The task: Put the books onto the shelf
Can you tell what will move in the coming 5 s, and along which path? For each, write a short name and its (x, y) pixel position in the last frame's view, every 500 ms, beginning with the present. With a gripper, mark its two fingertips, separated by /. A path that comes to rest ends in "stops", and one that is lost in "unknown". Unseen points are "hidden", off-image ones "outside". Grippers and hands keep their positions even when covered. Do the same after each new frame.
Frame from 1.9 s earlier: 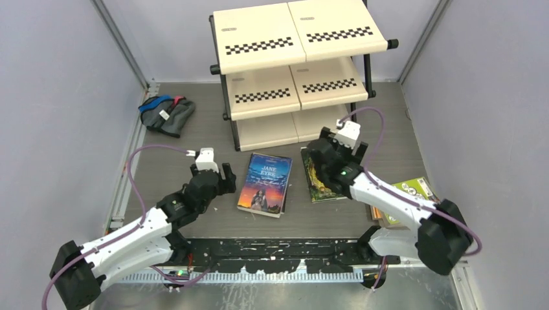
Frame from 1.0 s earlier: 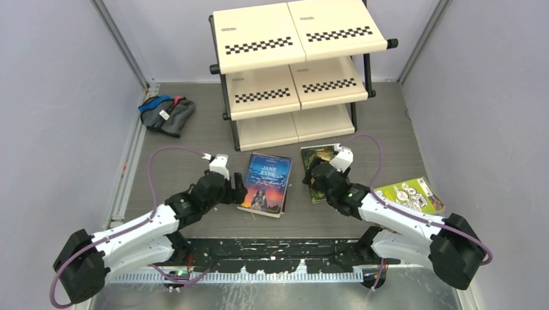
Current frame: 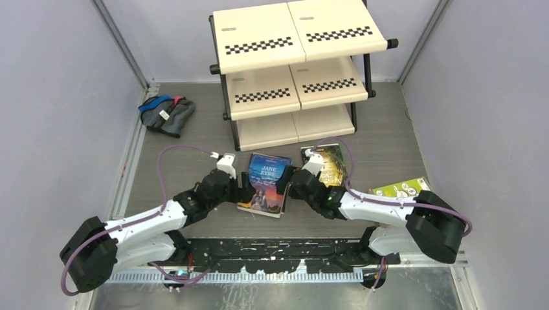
robot's left gripper: (237, 187)/(255, 190) (242, 187)/(259, 190) (245, 186)/(259, 189) (250, 187)/(263, 189) (238, 186)/(253, 189) (243, 190)/(258, 192) (247, 187)/(261, 189) (248, 189)/(261, 192) (241, 191)/(255, 193) (246, 193)/(259, 195) (249, 193)/(261, 195)

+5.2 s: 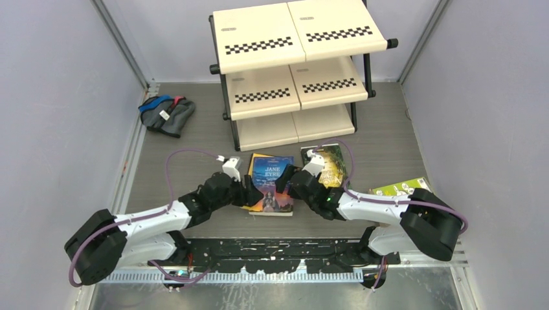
blue Jane Eyre book: (272, 185) (273, 185) (274, 184) (275, 185) (282, 186) (289, 182) (287, 165) (279, 142) (275, 123) (272, 106) (267, 92)
robot's left gripper: (251, 193)/(263, 195) (253, 193)/(265, 195) (254, 193)/(266, 195) (254, 192)/(265, 194) (247, 186)/(260, 188) (230, 183)/(244, 182) stops
robot's right gripper: (277, 181)/(297, 185) (280, 182)/(299, 186) (275, 178)/(292, 185) (282, 179)/(288, 182) (289, 181)/(294, 184) (298, 177)/(304, 179) (292, 158)/(299, 160) (286, 133)/(292, 135) (284, 117)/(289, 121) (284, 100)/(288, 105) (278, 88)/(281, 93)

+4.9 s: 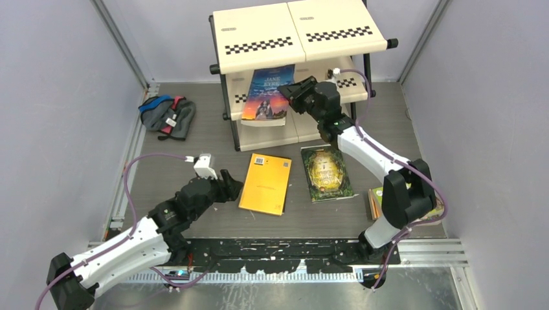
blue Jane Eyre book: (269, 93) (259, 89) (254, 86) (255, 86) (257, 86) (258, 86) (259, 86) (259, 86) (258, 86) (253, 87) (251, 87)
robot's right gripper: (279, 88)/(282, 93) (270, 82)/(274, 87) (262, 69)/(271, 83) (263, 70)/(273, 83) (270, 70)/(281, 83) (277, 64)/(287, 76) (284, 73)/(288, 77) (285, 79)/(287, 81) (281, 80)/(283, 82) (274, 78)/(276, 80) (271, 78)/(273, 80)

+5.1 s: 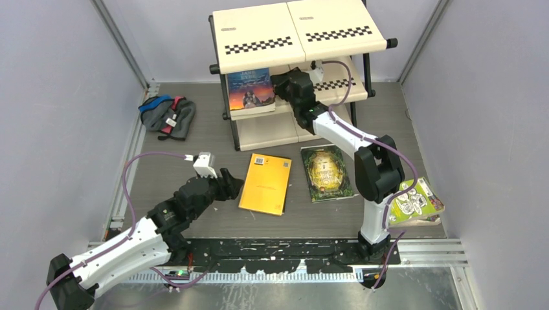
robot's left gripper: (228, 179)/(243, 180) (228, 179)/(243, 180) (238, 187)/(254, 189) (240, 184)/(254, 182) (246, 186)/(257, 184) (248, 188)/(256, 185) (249, 185)/(256, 183) (249, 186)/(256, 184) (249, 189)/(255, 186) (248, 191)/(254, 189) (242, 203)/(251, 200)
robot's right gripper: (272, 77)/(274, 80) (279, 78)/(289, 87) (295, 105)/(308, 113) (296, 146)/(311, 152) (294, 165)/(309, 170) (283, 177)/(298, 181) (276, 175)/(291, 179) (274, 174)/(289, 178) (273, 175)/(288, 179) (271, 177)/(285, 181) (266, 179)/(279, 183)

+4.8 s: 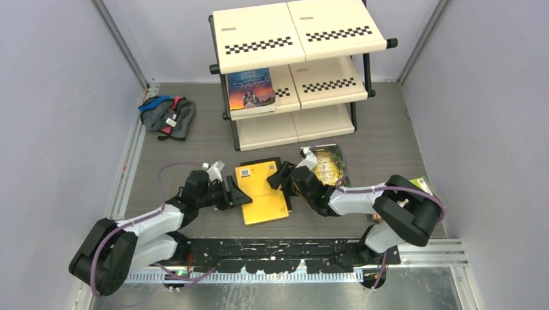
yellow book: (262, 193) (257, 193) (254, 193) (255, 191) (253, 188) (251, 186) (251, 183) (251, 180) (252, 177) (253, 175) (255, 173)
robot's left gripper: (244, 203)/(252, 200) (239, 203)/(248, 200) (239, 204)/(243, 203) (242, 201)/(243, 200) (238, 196)/(239, 195) (235, 193)/(236, 192) (235, 189)/(235, 188) (234, 187)/(234, 186) (235, 182)/(236, 181) (232, 177)/(233, 176) (236, 179)/(237, 176)
robot's right gripper: (268, 179)/(281, 183) (263, 180)/(276, 184) (259, 178)/(271, 182) (260, 177)/(273, 180) (258, 179)/(273, 182) (263, 185)/(279, 188) (257, 184)/(272, 186) (254, 183)/(267, 185) (255, 183)/(265, 186) (263, 176)/(265, 177) (266, 175)/(268, 176)

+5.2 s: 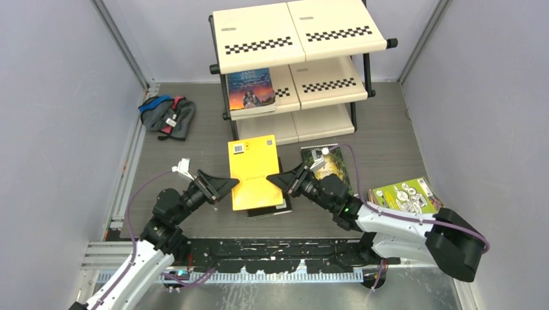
yellow book: (256, 172) (263, 171) (269, 165) (269, 139) (264, 121) (258, 104) (254, 93) (250, 88) (249, 84) stops
robot's right gripper: (268, 177)/(270, 178) (278, 181)/(281, 182) (283, 167)/(285, 167) (282, 140)/(284, 141) (280, 117)/(283, 119) (272, 100)/(274, 103) (264, 90)/(266, 93) (261, 84)/(263, 87) (259, 77)/(261, 80) (260, 76)/(262, 79) (259, 77)/(267, 83)

